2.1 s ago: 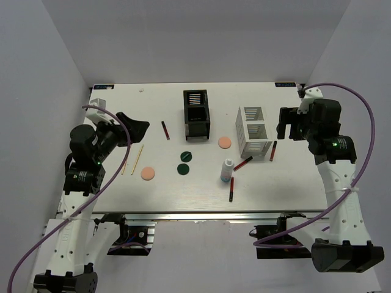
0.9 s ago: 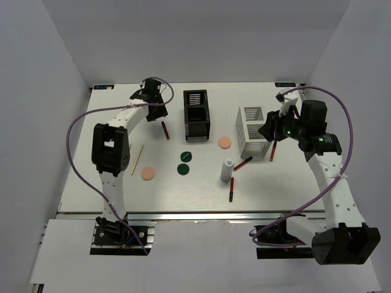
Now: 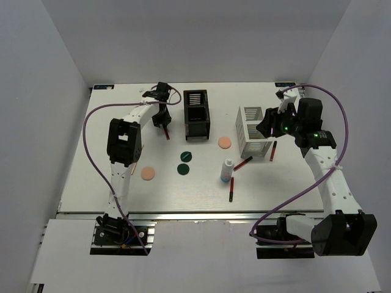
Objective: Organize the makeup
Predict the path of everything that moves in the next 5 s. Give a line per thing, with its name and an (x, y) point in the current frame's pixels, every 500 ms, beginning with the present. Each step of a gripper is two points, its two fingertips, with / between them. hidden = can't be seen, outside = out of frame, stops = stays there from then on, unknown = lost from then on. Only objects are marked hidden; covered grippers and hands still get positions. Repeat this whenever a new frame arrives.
red lip gloss with black cap: (166, 130) (163, 127) (162, 103) hidden hidden hidden hidden hidden hidden hidden hidden
robot's left gripper: (159, 127)/(165, 125) (161, 128)/(161, 128) (159, 90)/(160, 90) (199, 88)/(199, 88) (200, 75)/(200, 75) (198, 85)/(200, 86) (193, 85)/(202, 89) (182, 77)/(194, 80) (169, 124)/(180, 125) (167, 131)/(178, 130) (166, 135)/(177, 134)
robot's right gripper: (257, 127)/(267, 123) (258, 127)/(268, 124) (257, 129)/(267, 126) (257, 132)/(266, 128) (257, 134)/(267, 131) (256, 136)/(270, 131) (268, 135)/(281, 135) (271, 147)/(278, 150) (275, 148)/(282, 151) (277, 143)/(282, 145) (282, 144)/(283, 144)

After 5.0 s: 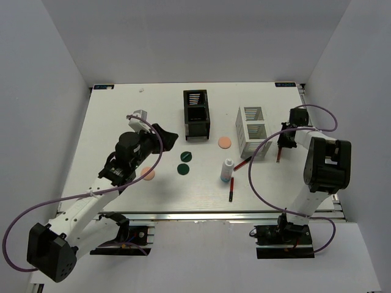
red lip gloss with black cap: (280, 153) (266, 113) (211, 94) (193, 93) hidden hidden hidden hidden hidden hidden hidden
red lip gloss with black cap: (232, 189) (232, 189) (232, 189) (232, 189) (232, 189) (232, 189) (232, 189) (232, 189) hidden hidden (214, 120)
robot's left gripper: (166, 135)/(177, 134) (165, 136)/(175, 135) (165, 137)/(175, 136) (166, 140)/(176, 138) (170, 142)/(180, 140) (209, 163)/(214, 165) (223, 195)/(230, 199) (231, 192)/(241, 197) (240, 194)/(241, 194) (243, 196)/(244, 197) (212, 124)/(214, 124)
robot's right gripper: (281, 145)/(283, 145) (282, 87)/(284, 87) (195, 83)/(196, 82) (188, 84)/(189, 83) (186, 88)/(194, 82) (226, 66)/(228, 64) (266, 116)/(275, 111) (271, 130)/(280, 125) (272, 130)/(281, 126) (275, 127)/(285, 123) (277, 125)/(287, 122)

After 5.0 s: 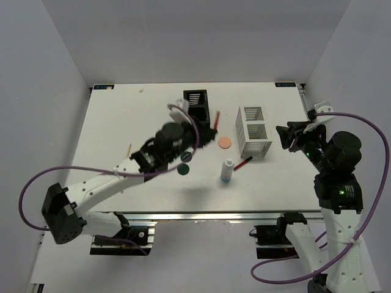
red lip gloss with black cap: (216, 123) (201, 96) (199, 90) hidden hidden hidden hidden hidden hidden hidden hidden
robot's left gripper: (215, 131)/(217, 131) (201, 96)/(202, 95) (201, 93)/(201, 91) (200, 97)/(199, 95) (199, 103)/(198, 91) (195, 89)/(195, 89) (162, 112)/(160, 104) (158, 142)/(161, 135) (156, 146)/(161, 139) (160, 149)/(167, 145) (170, 155)/(178, 155)
robot's right gripper: (277, 125)/(287, 122) (277, 127)/(286, 124) (275, 130)/(285, 127) (273, 133)/(283, 130) (272, 134)/(284, 130) (255, 165)/(258, 157) (253, 185)/(249, 169) (245, 173)/(243, 163) (241, 172)/(239, 161) (236, 175)/(238, 158) (233, 175)/(241, 159)

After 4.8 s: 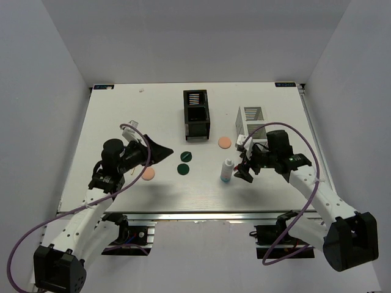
white bottle with blue base: (227, 170) (227, 170) (227, 170) (227, 170) (226, 169) (219, 161) (211, 151) (211, 151) (211, 151) hidden hidden
robot's left gripper: (165, 152)/(173, 150) (169, 157)/(178, 156) (169, 158)/(178, 157) (171, 161)/(180, 160) (171, 160)/(180, 160) (170, 161)/(179, 160) (169, 162)/(178, 161) (169, 162)/(178, 162) (179, 153)/(181, 153) (227, 169)/(235, 175) (243, 161)/(252, 167)
robot's right gripper: (234, 174)/(240, 156) (233, 175)/(242, 160) (232, 176)/(241, 162) (228, 176)/(237, 162) (222, 172)/(229, 161) (215, 165)/(220, 157) (206, 152)/(211, 144) (204, 154)/(212, 142) (211, 155)/(219, 138) (267, 125)/(267, 125) (281, 127)/(289, 124)

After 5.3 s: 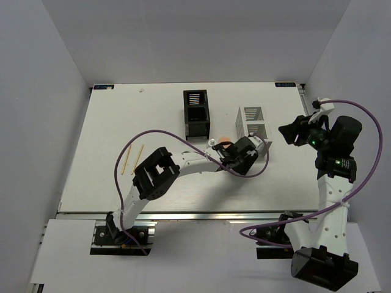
red lip gloss with black cap: hidden hidden hidden (236, 141) (216, 109) (201, 86) (199, 87) hidden hidden hidden hidden
robot's left gripper: (238, 163)/(247, 169) (238, 163)/(244, 167) (236, 170)/(237, 171) (236, 154)/(237, 155) (198, 88)/(199, 88) (200, 88)/(201, 88) (196, 92)/(197, 92) (191, 91)/(198, 92) (174, 79)/(182, 79) (142, 133)/(156, 131) (137, 145)/(150, 141)
robot's right gripper: (280, 127)/(288, 124) (279, 128)/(288, 125) (278, 128)/(287, 126) (277, 128)/(286, 126) (273, 133)/(282, 130) (272, 135)/(281, 132) (271, 138)/(280, 136) (268, 140)/(278, 136) (234, 164)/(240, 150) (214, 158)/(226, 145) (206, 152)/(217, 141)

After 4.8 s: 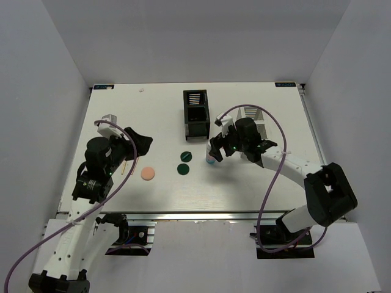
white bottle with blue base: (211, 151) (211, 151) (209, 147) (199, 121) (195, 108) (197, 111) (198, 116) stops
robot's left gripper: (137, 141)/(151, 138) (137, 147)/(150, 142) (137, 151)/(151, 146) (138, 152)/(151, 147) (138, 154)/(151, 149) (138, 155)/(151, 150) (136, 158)/(150, 153) (131, 155)/(146, 150) (122, 154)/(129, 152) (124, 155)/(130, 154) (123, 153)/(123, 153)
robot's right gripper: (209, 153)/(221, 142) (206, 146)/(212, 140) (205, 148)/(211, 141) (195, 111)/(201, 104) (191, 102)/(198, 96) (192, 102)/(200, 97) (192, 111)/(200, 105) (191, 111)/(202, 100) (220, 111)/(221, 108) (223, 143)/(225, 138) (225, 144)/(228, 138)

